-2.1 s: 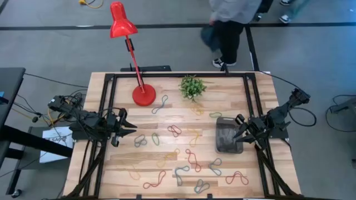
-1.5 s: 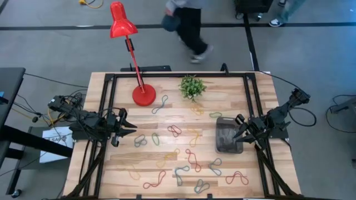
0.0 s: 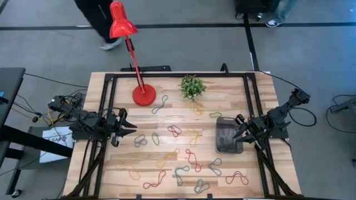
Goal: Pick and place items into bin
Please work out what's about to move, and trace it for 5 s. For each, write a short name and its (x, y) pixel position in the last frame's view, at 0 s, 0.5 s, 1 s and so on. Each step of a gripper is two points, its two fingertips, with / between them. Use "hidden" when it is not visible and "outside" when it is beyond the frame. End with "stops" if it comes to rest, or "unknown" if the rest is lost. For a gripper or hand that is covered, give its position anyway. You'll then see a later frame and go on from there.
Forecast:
robot's left gripper: (137, 128)/(137, 131) (137, 125)/(136, 128) (121, 112)/(121, 116) (102, 82)/(101, 85) (102, 82)/(102, 85) (103, 86)/(101, 89) (107, 90)/(106, 93) (112, 91)/(111, 93) (121, 91)/(121, 94) (143, 104)/(144, 107) (154, 111)/(155, 114)
robot's right gripper: (235, 141)/(233, 138) (235, 141)/(233, 138) (235, 141)/(233, 138) (235, 141)/(233, 138) (242, 135)/(240, 132) (260, 118)/(258, 114) (250, 91)/(250, 88) (250, 89)/(250, 87) (235, 89)/(236, 86) (201, 101)/(202, 97) (184, 110)/(184, 107)

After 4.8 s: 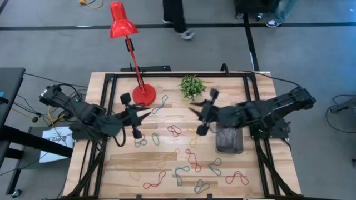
robot's left gripper: (151, 109)/(152, 112) (153, 108)/(154, 111) (152, 101)/(153, 104) (153, 101)/(154, 104) (152, 99)/(154, 102) (153, 103)/(153, 103) (156, 106)/(156, 108) (157, 108)/(158, 111) stops
robot's right gripper: (188, 109)/(189, 105) (183, 111)/(184, 108) (182, 115)/(183, 112) (181, 113)/(182, 110) (181, 112)/(182, 109) (190, 114)/(191, 112) (207, 105)/(208, 103) (208, 114)/(209, 112) (211, 119)/(212, 117) stops

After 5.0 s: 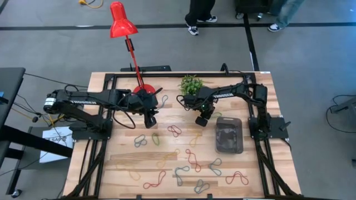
green rubber band: (215, 115) (216, 115) hidden hidden (229, 128) (229, 130) stops
robot's left gripper: (157, 109)/(158, 112) (157, 109)/(158, 112) (157, 108)/(158, 111) (157, 108)/(158, 111) (159, 107)/(160, 110) (161, 105)/(162, 108) (161, 106)/(162, 109) (157, 116)/(158, 119) (155, 134)/(155, 137) (155, 130)/(155, 133) (155, 133)/(155, 136)
robot's right gripper: (209, 117)/(210, 116) (212, 119)/(213, 117) (212, 118)/(212, 118) (204, 111)/(204, 111) (225, 113)/(225, 113) (227, 127)/(227, 127) (228, 129)/(229, 128) (226, 133)/(230, 129) (201, 109)/(206, 104) (199, 111)/(203, 107) (198, 112)/(201, 108)

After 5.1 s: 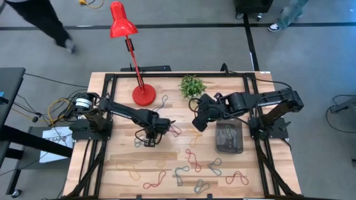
green rubber band: (155, 139) (155, 139) (156, 138) hidden (186, 100) (189, 105) (188, 106) (189, 108) (190, 103) stops
robot's left gripper: (153, 133)/(153, 136) (152, 133)/(152, 136) (155, 134)/(155, 134) (174, 122)/(174, 122) (189, 95)/(189, 95) (191, 99)/(191, 99) (190, 100)/(190, 100) (191, 101)/(191, 101) (193, 99)/(193, 99) stops
robot's right gripper: (198, 113)/(201, 109) (198, 113)/(201, 109) (193, 114)/(196, 110) (206, 113)/(209, 110) (199, 115)/(202, 112) (192, 106)/(195, 103) (190, 105)/(194, 102) (190, 108)/(193, 105) (191, 105)/(194, 101) stops

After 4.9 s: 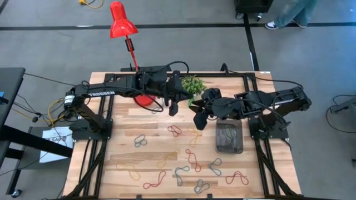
robot's left gripper: (193, 97)/(193, 97) (193, 98)/(193, 98) (192, 97)/(192, 97) (191, 95)/(191, 95) (192, 97)/(192, 97) (193, 97)/(193, 97) (189, 98)/(189, 100) (187, 95)/(187, 99) stops
robot's right gripper: (189, 106)/(192, 102) (194, 106)/(197, 102) (192, 104)/(195, 101) (190, 105)/(193, 101) (190, 101)/(193, 98) (191, 100)/(191, 100) (197, 102)/(197, 102) (224, 118)/(224, 118) (230, 130)/(230, 130) (230, 131)/(230, 131) (233, 132)/(234, 132)

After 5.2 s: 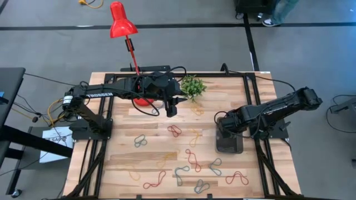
yellow rubber band: (197, 111) (197, 111) (197, 111) (197, 111) hidden hidden hidden hidden hidden (228, 141) (229, 142)
robot's left gripper: (186, 95)/(187, 99) (186, 95)/(187, 99) (182, 96)/(182, 99) (144, 74)/(146, 77) (133, 74)/(136, 77) (137, 75)/(139, 78) (138, 75)/(141, 78) (139, 75)/(141, 78) stops
robot's right gripper: (234, 132)/(236, 131) (231, 132)/(234, 131) (214, 117)/(217, 115) (200, 112)/(202, 111) (200, 114)/(202, 113) (199, 116)/(200, 115) (207, 112)/(207, 112) (232, 125)/(232, 125) (231, 130)/(231, 130) (224, 129)/(224, 129) (223, 128)/(226, 127)

